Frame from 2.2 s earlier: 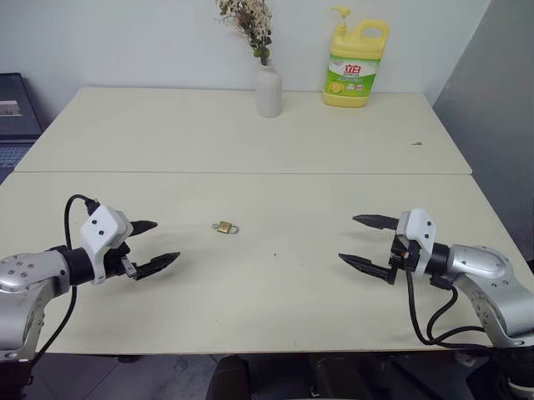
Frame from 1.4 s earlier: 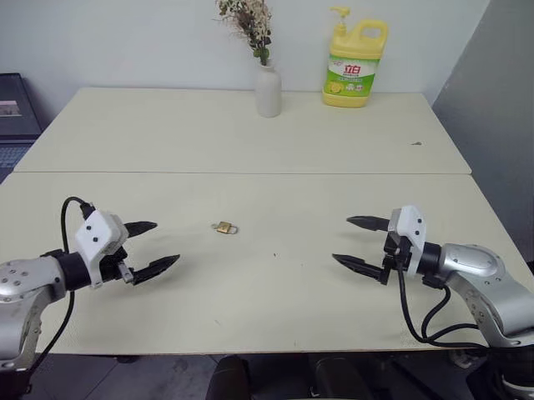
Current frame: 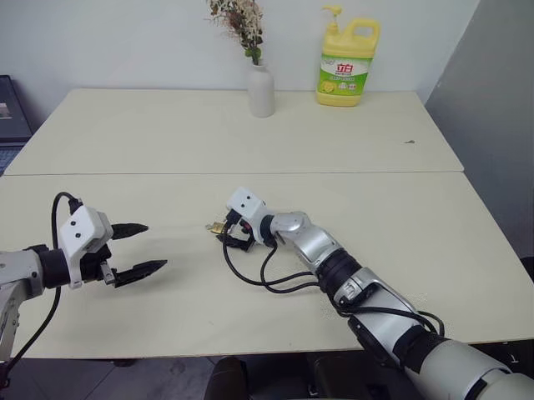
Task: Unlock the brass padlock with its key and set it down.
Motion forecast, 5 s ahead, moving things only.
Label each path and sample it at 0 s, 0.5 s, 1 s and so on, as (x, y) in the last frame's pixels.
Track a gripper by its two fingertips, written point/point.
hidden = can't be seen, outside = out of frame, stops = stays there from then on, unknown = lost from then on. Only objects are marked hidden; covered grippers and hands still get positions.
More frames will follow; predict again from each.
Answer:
brass padlock: (220, 228) (220, 227) (250, 233) (291, 250) (297, 253) (297, 253) (297, 253) (302, 248) (308, 232) (308, 218) (308, 204)
small silver key: (209, 227) (209, 225) (238, 232) (279, 249) (285, 252) (285, 252) (285, 252) (290, 248) (295, 231) (294, 217) (292, 203)
left gripper: (149, 227)/(168, 261) (153, 226)/(172, 259) (170, 228)/(187, 262) (204, 236)/(216, 273) (213, 241)/(223, 279) (217, 245)/(226, 284) (224, 248)/(231, 288) (230, 246)/(235, 287) (240, 232)/(246, 272) (260, 210)/(267, 247) (280, 189)/(288, 221)
right gripper: (227, 217)/(215, 236) (224, 220)/(217, 232) (253, 228)/(247, 237) (297, 240)/(290, 257) (303, 240)/(291, 265) (301, 237)/(286, 266) (296, 240)/(286, 261) (297, 242)/(293, 253) (301, 224)/(299, 236) (301, 210)/(299, 222) (301, 195)/(298, 209)

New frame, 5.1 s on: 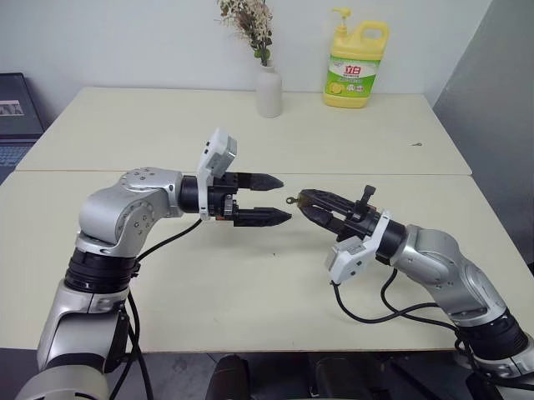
left gripper: (284, 184)/(292, 216) (291, 195)/(294, 207) (292, 201)/(293, 204) (292, 200)/(292, 202) (292, 197)/(293, 200) (285, 193)/(290, 218) (289, 185)/(296, 209) (295, 190)/(301, 200) (296, 193)/(302, 199) (292, 192)/(298, 199) (291, 194)/(295, 201)
right gripper: (301, 193)/(298, 206) (299, 195)/(297, 208) (298, 196)/(295, 209) (297, 194)/(294, 208) (297, 191)/(295, 207) (299, 187)/(296, 202) (297, 188)/(295, 204) (295, 187)/(293, 204) (294, 188)/(292, 206) (320, 194)/(315, 216) (321, 196)/(318, 207)

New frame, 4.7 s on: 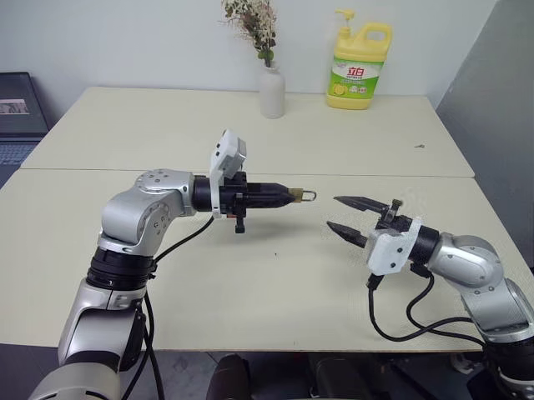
brass padlock: (301, 195) (300, 199) (298, 202) (297, 205) (298, 211) (295, 216) (294, 218) (292, 223) (290, 233) (286, 249) (284, 252)
small silver key: (284, 195) (284, 199) (281, 202) (281, 203) (281, 209) (279, 213) (278, 213) (276, 219) (276, 231) (274, 246) (271, 250)
left gripper: (290, 192)/(295, 198) (291, 196)/(295, 202) (289, 199)/(292, 205) (289, 201)/(293, 208) (289, 206)/(292, 213) (285, 210)/(290, 218) (285, 211)/(289, 218) (283, 216)/(288, 223) (285, 228)/(289, 234) (280, 243)/(285, 248) (279, 247)/(282, 253)
right gripper: (334, 198)/(326, 222) (312, 195)/(312, 198) (310, 199)/(310, 202) (305, 199)/(304, 202) (306, 205)/(306, 209) (306, 216)/(306, 219) (307, 227)/(307, 230) (322, 238)/(320, 257) (323, 229)/(318, 280) (329, 227)/(323, 273) (329, 226)/(322, 272)

